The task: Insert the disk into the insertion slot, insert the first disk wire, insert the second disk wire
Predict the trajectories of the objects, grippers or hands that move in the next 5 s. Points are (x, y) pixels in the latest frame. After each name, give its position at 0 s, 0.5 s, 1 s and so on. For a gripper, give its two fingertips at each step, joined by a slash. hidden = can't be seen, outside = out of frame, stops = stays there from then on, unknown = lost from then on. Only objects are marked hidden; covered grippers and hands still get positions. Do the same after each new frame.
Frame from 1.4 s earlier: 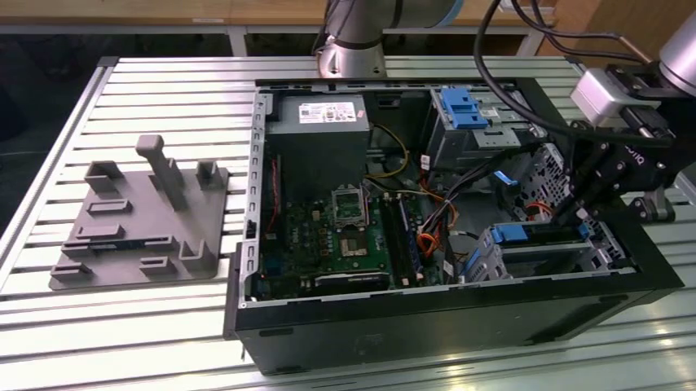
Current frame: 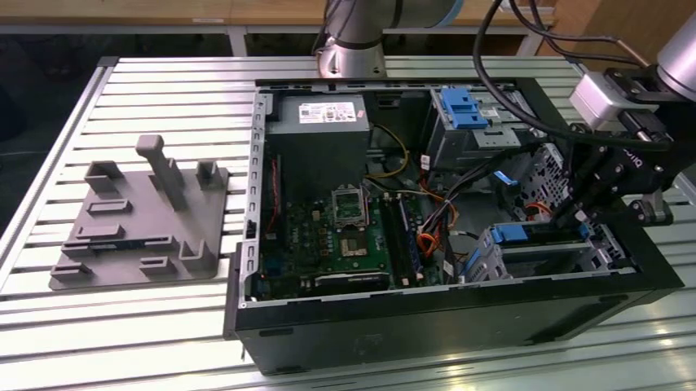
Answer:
gripper: (562, 219)/(565, 224) (561, 219)/(564, 225) (561, 220)/(564, 225) (561, 220)/(564, 225) (562, 220)/(565, 225) (561, 221)/(564, 226) (560, 223)/(563, 228) (559, 222)/(564, 229) (563, 211)/(573, 226) (573, 199)/(583, 214) (574, 198)/(584, 214)

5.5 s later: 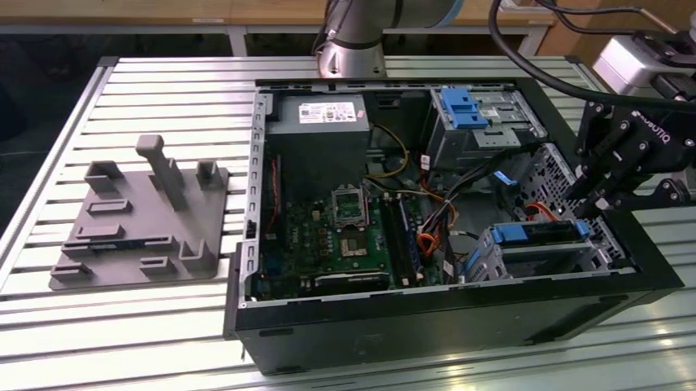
gripper: (574, 198)/(584, 214) (574, 198)/(584, 213) (568, 194)/(578, 209) (572, 191)/(583, 206) (581, 190)/(591, 205) (582, 196)/(594, 209) (584, 192)/(596, 204) (577, 186)/(588, 198) (565, 182)/(575, 194) (560, 183)/(570, 194) (549, 178)/(559, 189)

